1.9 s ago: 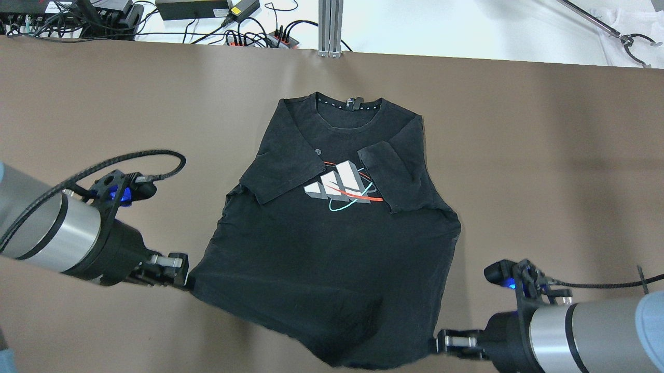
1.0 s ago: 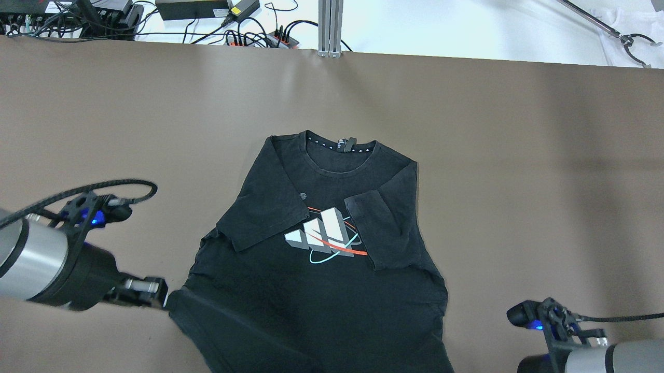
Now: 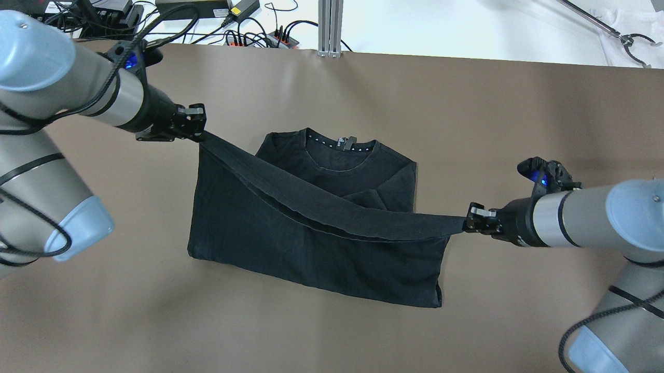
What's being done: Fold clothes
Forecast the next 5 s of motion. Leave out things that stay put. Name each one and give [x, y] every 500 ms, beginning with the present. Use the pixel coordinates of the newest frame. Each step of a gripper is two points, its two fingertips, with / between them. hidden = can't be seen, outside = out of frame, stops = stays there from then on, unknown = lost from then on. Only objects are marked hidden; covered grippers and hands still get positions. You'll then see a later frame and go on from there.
black t-shirt: [311, 224] [313, 211] [315, 210] [315, 210] [315, 209] [315, 208] [315, 208] [316, 208] [316, 203] [314, 188] [313, 176]
robot's left gripper: [216, 126]/[218, 126] [235, 111]/[236, 110] [231, 120]/[232, 120] [219, 113]/[236, 112] [170, 169]/[202, 173] [171, 225]/[200, 231] [189, 222]/[212, 226] [191, 220]/[208, 222] [196, 220]/[197, 220] [196, 167]/[197, 167] [234, 91]/[235, 91]
robot's right gripper: [458, 212]/[459, 213] [443, 191]/[444, 192] [449, 197]/[450, 197] [438, 186]/[457, 191] [424, 185]/[461, 193] [418, 190]/[454, 197] stops

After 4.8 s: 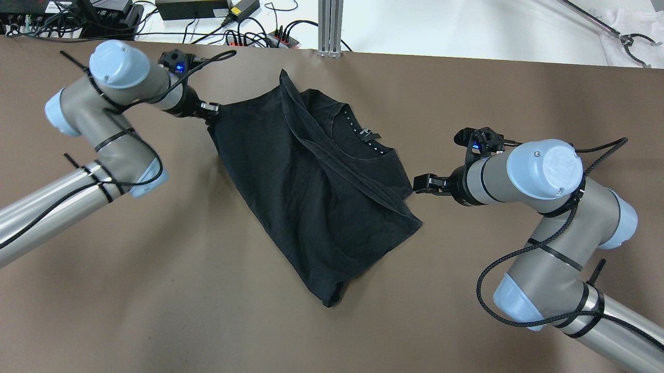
black t-shirt: [313, 181] [312, 171] [309, 167] [309, 167] [309, 167] [309, 167] [310, 168] [314, 171] [331, 188] [337, 195] [342, 203]
metal reacher claw tool: [614, 32] [614, 32] [614, 32] [614, 32] [614, 32] [614, 32] [614, 32] [614, 32] [611, 33] [589, 35] [568, 37]
robot's left gripper: [213, 124]/[214, 124] [246, 77]/[247, 77] [221, 47]/[240, 51] [199, 48]/[231, 54] [206, 57]/[238, 63] [208, 59]/[240, 65] [207, 60]/[239, 66] [206, 61]/[238, 66] [208, 65]/[240, 70] [213, 71]/[244, 75] [213, 72]/[245, 76]
robot's right gripper: [419, 191]/[455, 197] [419, 191]/[455, 197] [412, 191]/[448, 198] [379, 177]/[409, 194] [385, 184]/[409, 203] [387, 188]/[408, 207] [390, 195]/[398, 202] [397, 199]/[398, 200] [409, 238]/[410, 239] [419, 264]/[420, 265] [385, 244]/[407, 254]

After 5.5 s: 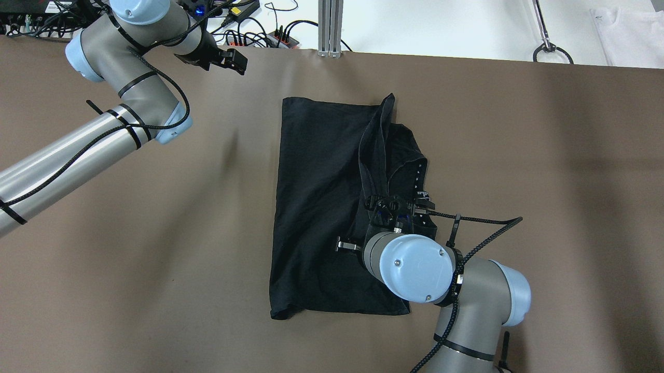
robot's left gripper: [212, 72]/[244, 76] [212, 73]/[244, 77] [213, 76]/[245, 80] [212, 78]/[244, 82] [212, 78]/[243, 82] [212, 79]/[244, 83] [212, 79]/[244, 83] [222, 83]/[254, 83] [252, 161]/[284, 155] [268, 211]/[299, 205] [290, 218]/[306, 215]
robot's right gripper: [345, 244]/[383, 251] [364, 267]/[396, 260] [375, 269]/[392, 262] [383, 268]/[393, 265] [388, 266]/[388, 266] [419, 276]/[420, 276] [432, 282]/[437, 281] [403, 260]/[433, 257] [385, 228]/[424, 232] stops

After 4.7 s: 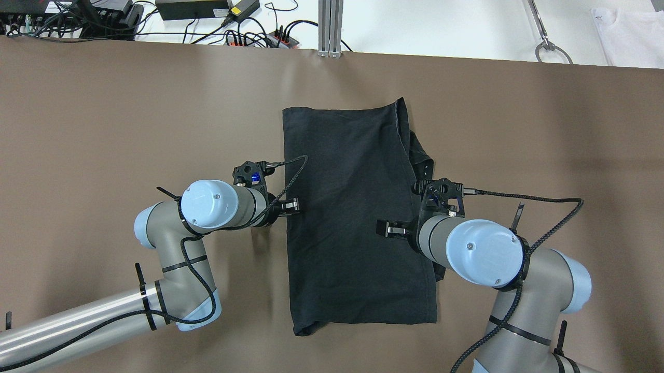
black t-shirt: [359, 217] [358, 217] [338, 216] [307, 217] stops
robot's left gripper: [275, 217]/[305, 211] [296, 218]/[302, 217] [276, 208]/[278, 208] [243, 205]/[246, 205] [222, 201]/[245, 198] [185, 229]/[216, 216] [200, 282]/[227, 259] [211, 320]/[239, 298] [214, 322]/[242, 300] [216, 310]/[243, 287] [231, 304]/[257, 283]
robot's right gripper: [387, 227]/[425, 231] [387, 227]/[426, 231] [388, 227]/[426, 231] [387, 228]/[425, 232] [384, 228]/[422, 232] [380, 231]/[418, 235] [378, 231]/[416, 238] stops

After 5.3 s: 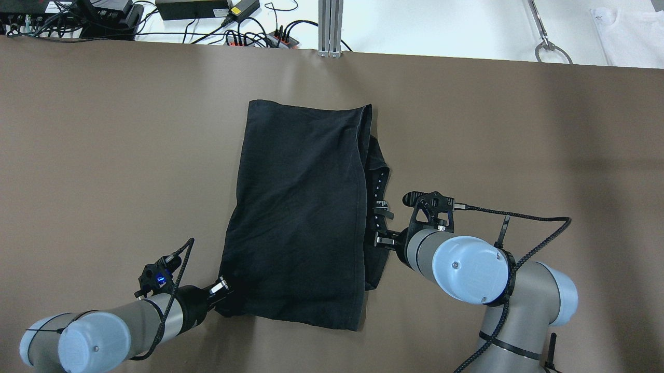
black t-shirt: [304, 218] [304, 218] [304, 218] [304, 218] [304, 218] [304, 218] [304, 218] [305, 218] [309, 234] [316, 235] [316, 220]
robot's left gripper: [230, 296]/[243, 285] [226, 297]/[238, 287] [234, 296]/[235, 294] [234, 295]/[235, 295] [234, 294]/[235, 294] [234, 294]/[235, 294] [235, 294]/[235, 293] [235, 294]/[236, 293] [245, 294]/[246, 293] [247, 271]/[247, 271] [261, 178]/[262, 177]
robot's right gripper: [377, 236]/[415, 242] [377, 236]/[415, 242] [375, 237]/[413, 244] [365, 259]/[399, 275] [362, 271]/[390, 294] [353, 276]/[379, 297] [356, 281]/[370, 293] [361, 286]/[362, 287] [355, 290]/[357, 291] [356, 301]/[358, 303] [366, 221]/[368, 222]

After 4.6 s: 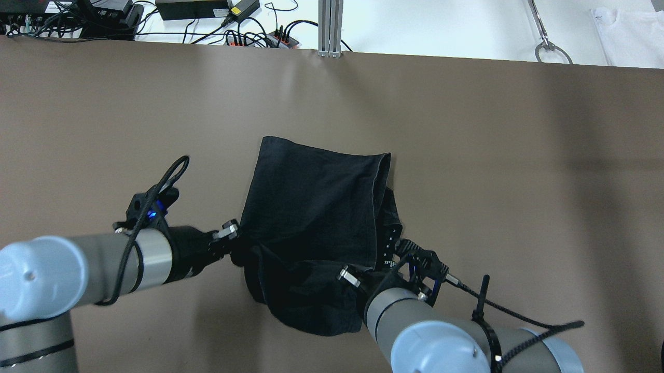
black t-shirt: [319, 233] [315, 215] [312, 197] [311, 189] [311, 188] [311, 188] [311, 188] [311, 188] [312, 186] [317, 180] [330, 174]
metal reacher claw tool: [546, 38] [546, 38] [546, 38] [545, 38] [540, 35] [506, 24] [482, 20] [469, 13] [461, 10] [464, 9] [463, 2]
robot's left gripper: [251, 245]/[251, 244] [258, 160]/[258, 159] [260, 133]/[260, 132] [262, 127]/[264, 127] [237, 99]/[263, 88] [227, 100]/[261, 86] [225, 103]/[258, 89] [224, 104]/[258, 90] [223, 105]/[257, 91] [222, 105]/[256, 91] [217, 109]/[251, 95]
robot's right gripper: [359, 282]/[360, 283] [371, 205]/[373, 206] [369, 174]/[370, 175] [371, 159]/[374, 162] [350, 134]/[377, 154] [322, 171]/[344, 198] [335, 168]/[350, 191] [343, 165]/[356, 186] [352, 161]/[353, 163] [377, 140]/[378, 141] [378, 124]/[384, 131]

